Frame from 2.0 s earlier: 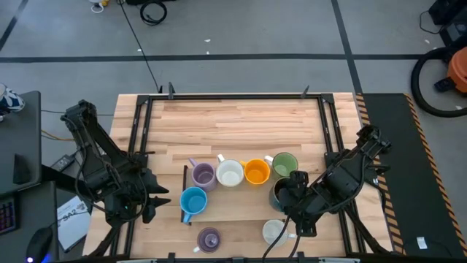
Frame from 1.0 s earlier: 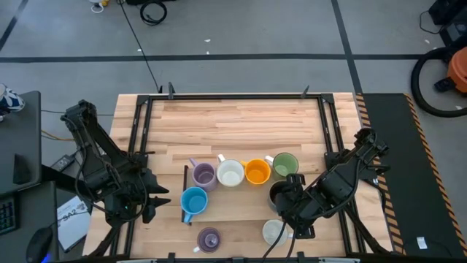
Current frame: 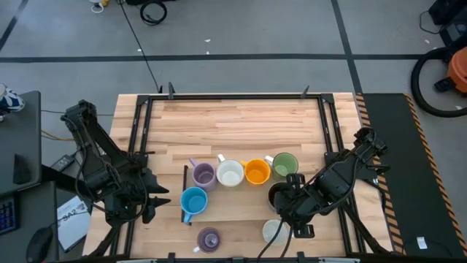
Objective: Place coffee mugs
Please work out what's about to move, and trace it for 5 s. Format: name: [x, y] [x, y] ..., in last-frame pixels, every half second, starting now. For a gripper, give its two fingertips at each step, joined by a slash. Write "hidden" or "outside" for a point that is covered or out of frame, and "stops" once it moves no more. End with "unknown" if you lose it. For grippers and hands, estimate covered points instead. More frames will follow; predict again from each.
robot's left gripper: [169, 192]/[171, 201] [169, 192]/[171, 201] [170, 191]/[172, 200] [171, 206]/[169, 217] [187, 240]/[182, 254] outside outside [211, 254]/outside [210, 249]/[213, 260] stops
robot's right gripper: [289, 213]/[289, 209] [290, 217]/[289, 208] [292, 216]/[291, 207] [306, 203]/[305, 194] [312, 212]/[311, 202] [314, 216]/[313, 207] [315, 219]/[313, 209] stops

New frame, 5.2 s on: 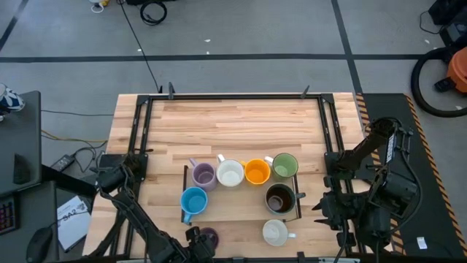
purple mug with white handle: [207, 240] [207, 241] [208, 243] [214, 243] [221, 243] [227, 237] [227, 212] [225, 202] stops
robot's left gripper: [212, 249]/[214, 260] [212, 251]/[214, 257] [214, 254]/[214, 256] [216, 261]/[216, 262] outside [230, 252]/[231, 253] [231, 225]/[231, 226] [229, 215]/[230, 217] [226, 214]/[226, 216] stops

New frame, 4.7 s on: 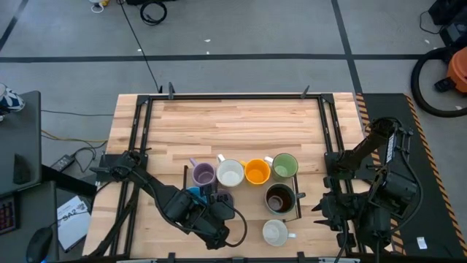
robot's left gripper: [225, 213]/[226, 215] [225, 211]/[226, 217] [226, 208]/[227, 218] [220, 217]/[220, 228] [198, 241]/[196, 254] [199, 240]/[198, 253] [199, 240]/[198, 253] [200, 243]/[199, 256] [206, 240]/[205, 253] stops
robot's right gripper: [315, 221]/[314, 212] [315, 221]/[314, 212] [315, 221]/[314, 212] [318, 236]/[315, 226] outside/[302, 257] outside/[303, 257] [305, 254]/[303, 245] [305, 245]/[304, 237] [303, 241]/[302, 234] [298, 240]/[298, 232] [292, 250]/[292, 242]

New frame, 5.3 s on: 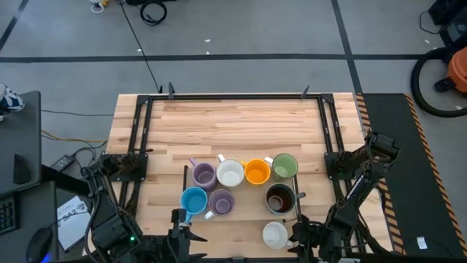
robot's left gripper: [207, 240]/[207, 253] [208, 241]/[208, 254] [232, 248]/[230, 262] [259, 242]/[256, 255] [265, 240]/[263, 252] [265, 241]/[262, 253] [265, 242]/[262, 254] [270, 246]/[267, 258] [269, 256]/outside [266, 250]/[262, 260] [265, 243]/[262, 253]

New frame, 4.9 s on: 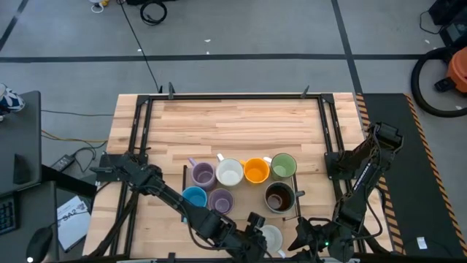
white and teal mug: [271, 239] [271, 239] [271, 239] [271, 239] [271, 239] [270, 239] [270, 240] [271, 243] [273, 247] stops
robot's left gripper: [266, 245]/[262, 254] [262, 250]/[259, 260] [250, 246]/[246, 257] [244, 244]/[240, 254] [244, 243]/[241, 254] [244, 243]/[241, 254] [244, 243]/[241, 254] [244, 243]/[241, 254] [245, 244]/[241, 254] [242, 246]/[238, 257] [235, 251]/[231, 262]
robot's right gripper: [290, 260]/[289, 252] [288, 258]/[287, 251] [289, 249]/[291, 243] [290, 237]/[294, 232] [286, 237]/[291, 232] [282, 237]/[286, 233] [280, 240]/[285, 236] [279, 239]/[284, 235] [280, 241]/[284, 238] stops

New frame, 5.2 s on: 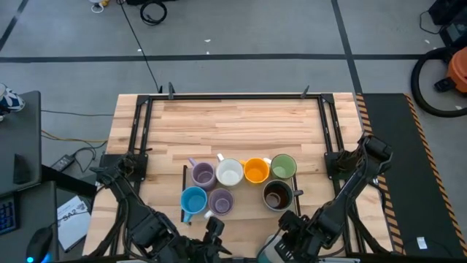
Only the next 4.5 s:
white and teal mug: [272, 251] [264, 246] [256, 241] [250, 235] [250, 224] [250, 214] [250, 208] [251, 206] stops
robot's left gripper: [232, 253]/outside [227, 254]/outside [224, 254]/outside [223, 251]/[218, 262] [222, 251]/[218, 262] [223, 251]/[218, 262] [223, 251]/[218, 262] [227, 246]/[223, 257] [239, 227]/[236, 238] [241, 222]/[239, 232]
robot's right gripper: [282, 241]/[282, 241] [284, 252]/[284, 252] [275, 243]/[275, 242] [264, 228]/[264, 228] [267, 216]/[268, 215] [264, 206]/[264, 206] [263, 201]/[264, 200] stops

